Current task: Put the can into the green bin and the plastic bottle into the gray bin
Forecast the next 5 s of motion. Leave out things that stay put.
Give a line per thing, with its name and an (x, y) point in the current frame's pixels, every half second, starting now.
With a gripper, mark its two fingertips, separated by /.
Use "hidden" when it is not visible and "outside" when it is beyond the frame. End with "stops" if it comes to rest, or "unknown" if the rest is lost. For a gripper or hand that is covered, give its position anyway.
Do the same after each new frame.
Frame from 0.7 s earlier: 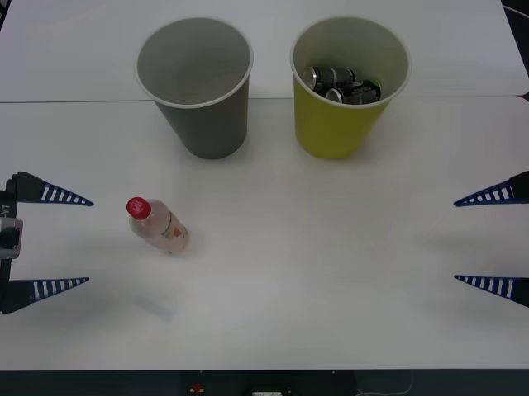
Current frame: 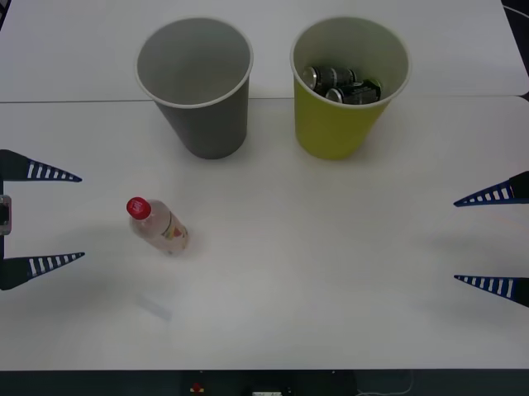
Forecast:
clear plastic bottle with red cap: (159, 226) (159, 226) (159, 226) (159, 226) (159, 226) (159, 226) (159, 226) (159, 227) (160, 228) (156, 226) (148, 207)
left gripper: (82, 180)/(84, 253) (81, 186)/(88, 254) (81, 192)/(92, 255) (84, 198)/(98, 257) (104, 205)/(120, 260) (132, 205)/(149, 256) (157, 205)/(174, 254) (168, 212)/(184, 248) (171, 221)/(182, 241) (169, 226)/(177, 241) (163, 214)/(170, 229)

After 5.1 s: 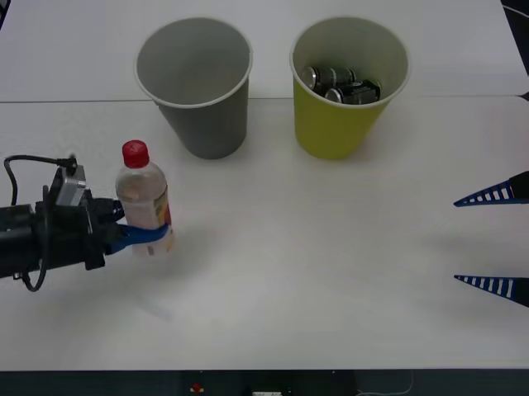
clear plastic bottle with red cap: (145, 201) (131, 165) (137, 122) (155, 78) (173, 34) (186, 18) (186, 60) (188, 86) (194, 87) (200, 89) (199, 89)
left gripper: (161, 210)/(169, 224) (153, 178)/(160, 190) (162, 133)/(168, 144) (178, 85)/(183, 96) (195, 36)/(198, 48) (206, 21)/(209, 35) (195, 19)/(220, 44) (172, 47)/(204, 87) (148, 96)/(169, 150) (124, 144)/(135, 212) (106, 180)/(107, 252)

